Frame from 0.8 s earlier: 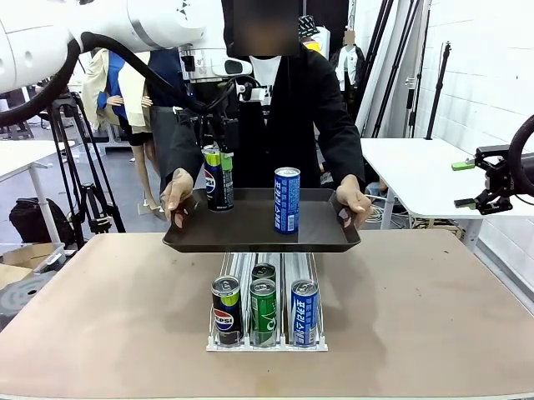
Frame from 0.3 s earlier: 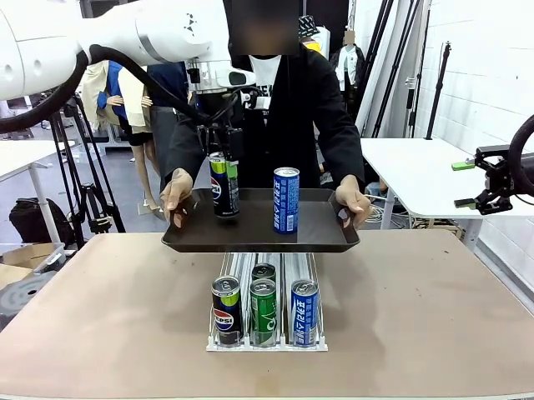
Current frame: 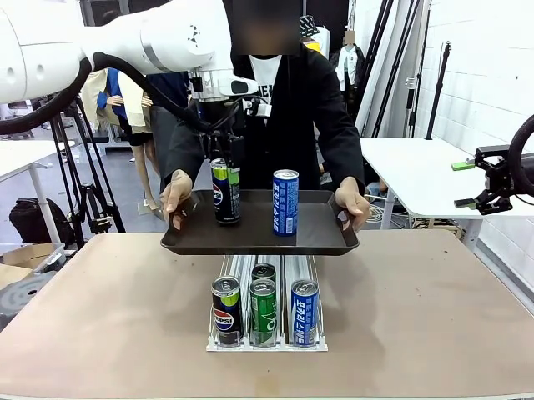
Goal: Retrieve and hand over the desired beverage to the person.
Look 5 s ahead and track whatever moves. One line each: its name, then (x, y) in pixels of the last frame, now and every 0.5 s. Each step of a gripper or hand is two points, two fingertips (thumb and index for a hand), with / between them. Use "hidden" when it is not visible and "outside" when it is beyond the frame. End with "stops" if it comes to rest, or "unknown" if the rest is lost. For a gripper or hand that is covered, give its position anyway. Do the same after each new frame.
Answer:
black Pepsi can: (226, 191) (225, 194) (224, 189) (225, 190) (226, 191) (227, 191) (228, 191) (229, 190) (238, 177) (272, 140) (329, 121)
blue Pocari Sweat can: (285, 202) (285, 205) (286, 202) (285, 204) (285, 205) (287, 205) (288, 205) (289, 205) (296, 189) (326, 146) (368, 120)
dark brown serving tray: (259, 223) (259, 225) (259, 222) (259, 224) (260, 224) (261, 224) (262, 225) (263, 223) (272, 208) (307, 166) (354, 139)
hand of person in black jacket on the left: (169, 211)/(168, 222) (169, 213)/(167, 223) (167, 209)/(166, 221) (168, 211)/(167, 223) (169, 212)/(168, 223) (170, 213)/(169, 224) (171, 213)/(170, 224) (173, 212)/(171, 223) (183, 197)/(183, 210) (229, 159)/(236, 174) (310, 137)/(317, 150)
hand of person in black jacket on the right: (361, 214)/(356, 229) (362, 216)/(357, 231) (363, 214)/(358, 230) (362, 215)/(357, 231) (363, 215)/(358, 231) (364, 215)/(358, 231) (364, 216)/(359, 233) (365, 215)/(359, 232) (367, 200)/(364, 215) (378, 152)/(378, 163) (392, 122)/(389, 131)
hand of person in grey jacket on the left: outside outside outside outside outside outside (47, 140)/(45, 147) (66, 141)/(65, 148) (113, 146)/(110, 153) (129, 159)/(127, 166) (119, 173)/(117, 181)
robot's left gripper: (233, 183)/(220, 178) (232, 188)/(219, 181) (231, 183)/(218, 177) (234, 161)/(214, 151) (234, 155)/(214, 144) (234, 156)/(214, 145) (234, 156)/(214, 145) (233, 153)/(212, 143) (187, 92)/(161, 91) (108, 97)/(86, 112) (64, 114)/(54, 142)

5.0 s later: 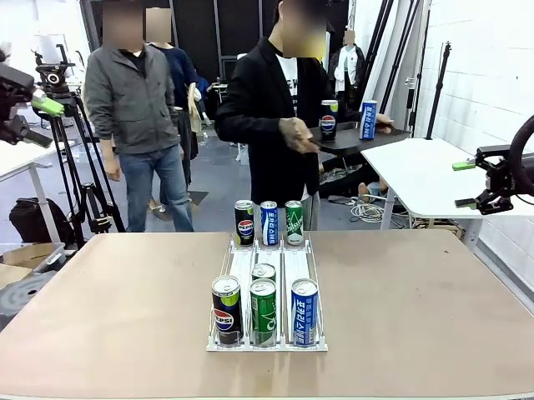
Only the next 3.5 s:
black Pepsi can: (329, 121) (370, 123) (410, 143) (428, 154) (430, 155) stops
blue Pocari Sweat can: (368, 120) (391, 120) (415, 138) (430, 148) (432, 149) stops
dark brown serving tray: (354, 139) (382, 136) (414, 153) (430, 162) stops
hand of person in black jacket on the left: (310, 137)/(317, 150) (373, 138)/(375, 147) (425, 161)/(421, 168) (446, 169)/(440, 177) (387, 183)/(381, 191) (329, 197)/(322, 204) (315, 204)/(313, 211) (331, 208)/(337, 213)
hand of person in black jacket on the right: (392, 122)/(389, 131) (385, 118)/(386, 125) (403, 137)/(400, 142) outside outside (291, 198)/(295, 205) (294, 198)/(298, 204) (299, 198)/(303, 204)
hand of person in grey jacket on the left: (119, 173)/(117, 181) (147, 191)/(145, 198) (100, 228)/(96, 238) (28, 253)/(21, 262) outside outside outside outside
hand of person in grey jacket on the right: (180, 158)/(182, 164) (195, 172)/(199, 177) (184, 196)/(189, 202) (136, 237)/(143, 243) outside outside outside outside
robot's left gripper: (64, 114)/(54, 142) (21, 119)/(25, 156) (1, 154)/(9, 194) outside outside stops

